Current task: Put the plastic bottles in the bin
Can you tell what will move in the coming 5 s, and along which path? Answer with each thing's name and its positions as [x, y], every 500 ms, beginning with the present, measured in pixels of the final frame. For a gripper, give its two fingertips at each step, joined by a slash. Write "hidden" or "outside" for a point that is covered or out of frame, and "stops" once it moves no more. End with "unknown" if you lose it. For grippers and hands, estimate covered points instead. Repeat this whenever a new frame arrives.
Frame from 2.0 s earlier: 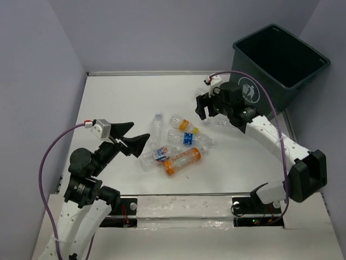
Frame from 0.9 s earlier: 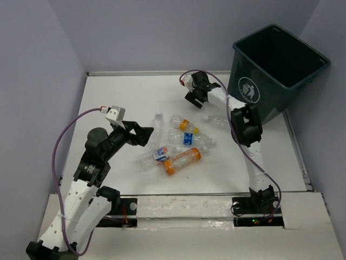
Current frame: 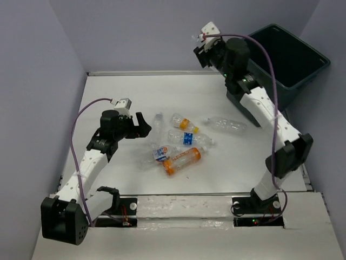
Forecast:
clear plastic bottle: [208, 51] [249, 25] [264, 57] [264, 61] stops
clear bottle with white cap: [157, 130] [156, 130] [155, 130] [152, 118] [159, 106] [164, 106] [172, 103] [284, 29] hidden hidden hidden
robot's left gripper: [135, 128]/[150, 128] [146, 134]/[161, 134] [145, 135]/[161, 136] [144, 134]/[156, 135] [149, 113]/[160, 117] [156, 124]/[165, 129] [150, 123]/[164, 133] [155, 141]/[169, 147] [165, 158]/[182, 165] [170, 157]/[186, 167] [173, 160]/[187, 170]
robot's right gripper: [198, 51]/[209, 42] [262, 7]/[281, 2] [260, 30]/[284, 30] [215, 55]/[232, 49] [175, 92]/[184, 89] [161, 102]/[167, 99] [167, 92]/[173, 90] [296, 4]/[309, 10] [289, 32]/[307, 44] [236, 84]/[251, 88] [225, 117]/[237, 120]

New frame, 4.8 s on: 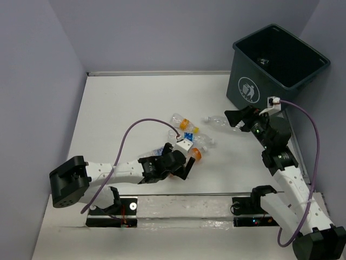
large orange-label bottle: [185, 161] [188, 163] [193, 166] [199, 164] [205, 160] [206, 145] [255, 68] hidden hidden hidden hidden
bottle with blue, white and orange label: [156, 155] [157, 154] [158, 154] [158, 154] [158, 154] [158, 154] [158, 154] [158, 154] [158, 156] [159, 158] [162, 160]
robot's left gripper: [172, 158]/[187, 168] [178, 164]/[186, 169] [185, 166]/[193, 173] [186, 167]/[194, 173] [195, 162]/[202, 168] [191, 153]/[204, 163] [163, 141]/[181, 149] [141, 148]/[161, 149] [153, 145]/[172, 153] [151, 145]/[168, 153] [155, 150]/[170, 159]
robot's right gripper: [225, 110]/[238, 113] [221, 127]/[232, 130] [218, 134]/[227, 138] [217, 138]/[226, 142] [209, 146]/[216, 148] [209, 136]/[212, 136] [245, 56]/[255, 57] [285, 30]/[302, 36] [277, 33]/[300, 42] [236, 89]/[252, 91] [238, 94]/[254, 94]

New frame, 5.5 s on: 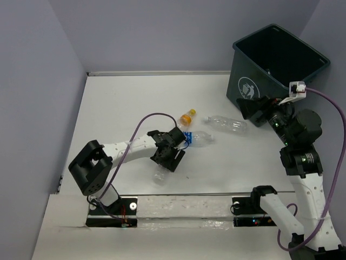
bottle with blue, white and orange label: [167, 164] [178, 153] [196, 142] [218, 124] [249, 89] [276, 61] [268, 68] hidden hidden hidden hidden
blue-label bottle: [190, 138] [190, 138] [190, 138] [190, 138] [190, 138] [190, 138] [190, 138] [190, 138] [189, 142] [186, 155] [178, 129]
robot's left gripper: [159, 163]/[171, 171] [170, 154]/[180, 159] [192, 147]/[201, 153] [195, 144]/[207, 154] [179, 142]/[196, 150] [156, 130]/[174, 137] [138, 123]/[159, 129] [137, 126]/[158, 132] [136, 126]/[156, 132] [137, 126]/[157, 132] [133, 125]/[154, 131]
robot's right gripper: [238, 98]/[253, 97] [226, 123]/[236, 120] [205, 139]/[212, 136] [199, 137]/[203, 135] [221, 67]/[233, 66] [284, 38]/[306, 46] [198, 66]/[218, 65] [184, 124]/[198, 113] [184, 145]/[191, 131] [182, 161]/[187, 151] [175, 128]/[183, 118]

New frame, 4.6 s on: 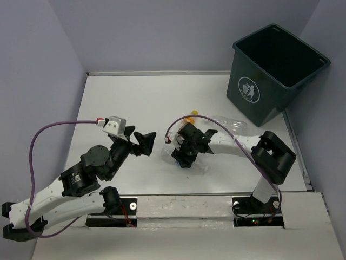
blue-label bottle: [184, 160] [178, 129] hidden hidden hidden hidden hidden hidden hidden hidden hidden
small yellow-capped bottle: [188, 122] [187, 122] [187, 122] [187, 122] hidden hidden [240, 43] hidden hidden hidden hidden
robot's right gripper: [181, 166]/[185, 157] [186, 91]/[197, 83] [273, 38]/[296, 41] [199, 74]/[221, 73] [177, 117]/[194, 120] [179, 119]/[193, 124] [185, 94]/[198, 95] [282, 26]/[303, 36] [243, 53]/[263, 53] [209, 122]/[223, 114] [216, 128]/[227, 115]

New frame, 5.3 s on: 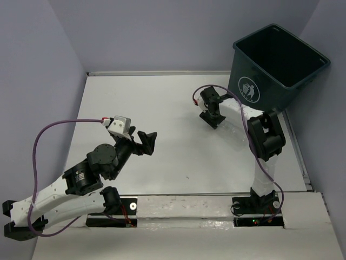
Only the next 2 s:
clear bottle with blue-white cap: [227, 128] [224, 104] [225, 77] hidden [287, 84]
robot's left gripper: [137, 127]/[158, 133] [137, 127]/[158, 132] [136, 127]/[156, 133] [133, 126]/[153, 132] [127, 126]/[148, 130]
robot's right gripper: [217, 126]/[223, 119] [201, 101]/[211, 94] [253, 22]/[271, 22] [278, 30]/[303, 36] [225, 80]/[233, 68]

